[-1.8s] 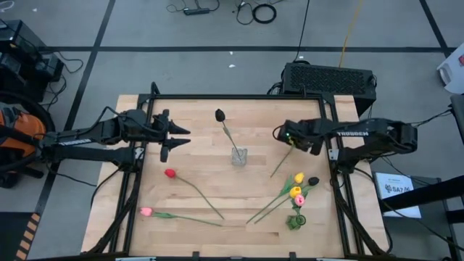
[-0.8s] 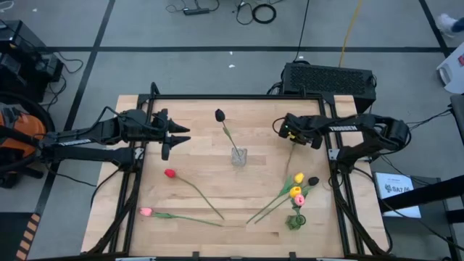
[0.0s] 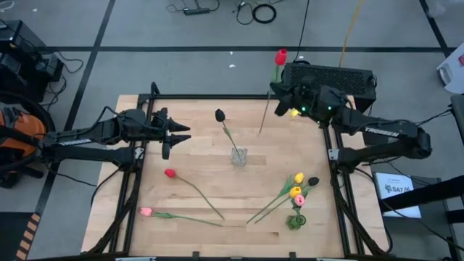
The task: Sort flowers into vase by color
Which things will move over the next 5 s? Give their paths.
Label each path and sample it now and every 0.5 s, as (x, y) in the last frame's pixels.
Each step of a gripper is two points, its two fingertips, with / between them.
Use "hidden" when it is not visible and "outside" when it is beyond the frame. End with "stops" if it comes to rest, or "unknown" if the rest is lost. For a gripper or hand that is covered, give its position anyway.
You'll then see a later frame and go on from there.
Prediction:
red tulip with leaves: (273, 90) (254, 109) (235, 128) (231, 135) stops
robot's left gripper: (190, 129)/(191, 136) (190, 129)/(191, 136) (190, 130)/(191, 137) (190, 130)/(191, 138) (190, 130)/(191, 138) (190, 128)/(191, 133) (205, 141)/(206, 142) (214, 161)/(214, 161) (190, 177)/(190, 177) (188, 178)/(189, 178) (183, 184)/(191, 182)
robot's right gripper: (270, 84)/(270, 84) (246, 111)/(246, 111) (232, 125)/(232, 125) (229, 135)/(229, 134) (230, 138)/(233, 134) (249, 134)/(254, 126) (290, 131)/(297, 125) (297, 132)/(303, 125) (303, 134)/(308, 126) (302, 129)/(309, 122) (300, 129)/(306, 122)

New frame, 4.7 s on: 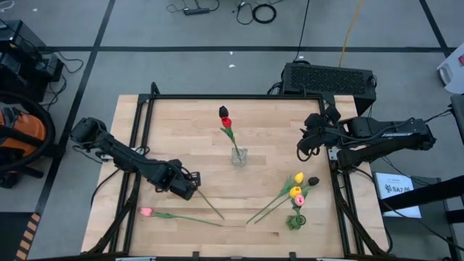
red tulip with bare stem: (194, 190) (194, 190) (196, 189) (198, 187) (198, 187) (197, 181) (197, 169) (207, 152) (224, 132) (229, 128) (235, 130)
robot's left gripper: (184, 184)/(188, 184) (185, 185)/(193, 182) (184, 187)/(192, 183) (188, 187)/(196, 183) (186, 185)/(194, 182) (185, 183)/(186, 182) (194, 164)/(194, 164) (217, 143)/(217, 143) (230, 130)/(230, 130) (228, 127)/(228, 127) (240, 131)/(240, 131)

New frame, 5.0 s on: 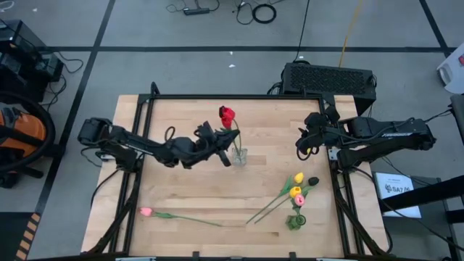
red tulip with bare stem: (235, 130) (241, 138) (241, 140) (248, 132) stops
robot's left gripper: (240, 131)/(240, 131) (244, 140)/(244, 140) (243, 140)/(245, 143) (242, 139)/(246, 147) (238, 138)/(243, 147) (229, 142)/(236, 148) (226, 153)/(232, 159) (225, 155)/(231, 162) (214, 158)/(217, 166) (197, 150)/(199, 158) (197, 150)/(199, 157)
robot's right gripper: (299, 128)/(306, 121) (299, 129)/(306, 121) (299, 128)/(306, 121) (299, 129)/(305, 122) (299, 129)/(305, 122) (299, 127)/(306, 121) (307, 132)/(314, 126) (316, 147)/(324, 144) (310, 170)/(318, 171) (303, 185)/(312, 187) (304, 187)/(313, 189)

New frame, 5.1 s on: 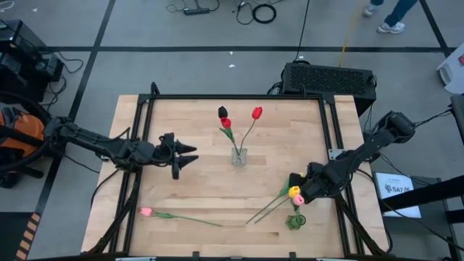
black tulip: (289, 199) (292, 199) (299, 196) (293, 172) (299, 140) (292, 134) (270, 138) (250, 135) (241, 139) (239, 139) (238, 138)
green vase with yellow and pink tulips: (296, 211) (296, 211) (316, 220) stops
robot's left gripper: (197, 149)/(199, 157) (197, 146)/(199, 153) (197, 140)/(199, 146) (197, 139)/(199, 146) (197, 139)/(199, 146) (197, 138)/(199, 145) (197, 138)/(199, 145) (197, 140)/(200, 147) stops
robot's right gripper: (301, 189)/(310, 191) (303, 188)/(308, 189) (301, 175)/(301, 175) (298, 155)/(298, 155) (304, 128)/(304, 128) (298, 129)/(298, 129) (275, 130)/(275, 130) (252, 129)/(252, 129) (239, 135)/(239, 135) (234, 141)/(235, 139) (243, 136)/(247, 128)

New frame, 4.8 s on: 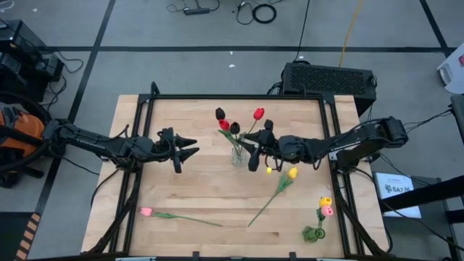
pink tulip: (178, 217) (178, 217) (178, 217) (178, 217) (178, 217) (177, 216) (176, 212) (211, 134) (226, 107) stops
robot's left gripper: (198, 141)/(200, 149) (197, 140)/(199, 147) (197, 140)/(199, 146) (185, 171)/(187, 175) (177, 199)/(177, 199) (153, 223)/(153, 223) (147, 207)/(147, 207) (182, 154)/(182, 154) (182, 153)/(182, 153) (191, 150)/(193, 151) (197, 142)/(203, 145)
robot's right gripper: (237, 140)/(239, 135) (259, 125)/(264, 117) (274, 128)/(278, 125) (275, 133)/(279, 130) (275, 133)/(279, 130) (275, 133)/(279, 129) (275, 133)/(279, 130) (274, 133)/(278, 130) (274, 134)/(278, 130) (275, 141)/(278, 136) (283, 150)/(286, 145)

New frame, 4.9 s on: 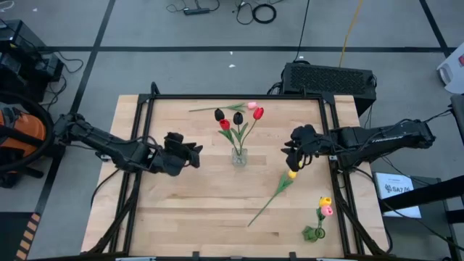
pink tulip: (226, 108) (226, 108) (226, 108) (226, 108) (224, 108) (214, 112) (201, 118) (199, 115) (219, 114) (250, 117) (267, 118)
robot's left gripper: (196, 143)/(203, 146) (193, 120)/(199, 123) (206, 103)/(209, 108) (214, 105)/(216, 111) (212, 111)/(212, 112) (202, 115)/(202, 115) (190, 124)/(190, 124) (186, 130)/(186, 130) (208, 120)/(208, 120) (240, 132)/(240, 132) (258, 136)/(258, 136)
robot's right gripper: (281, 150)/(284, 145) (286, 150)/(289, 145) (287, 138)/(291, 135) (287, 135)/(292, 133) (284, 132)/(289, 131) (285, 133)/(289, 131) (284, 138)/(288, 135) (284, 139)/(288, 136) (284, 144)/(288, 140) (279, 127)/(280, 123) (271, 136)/(270, 129)

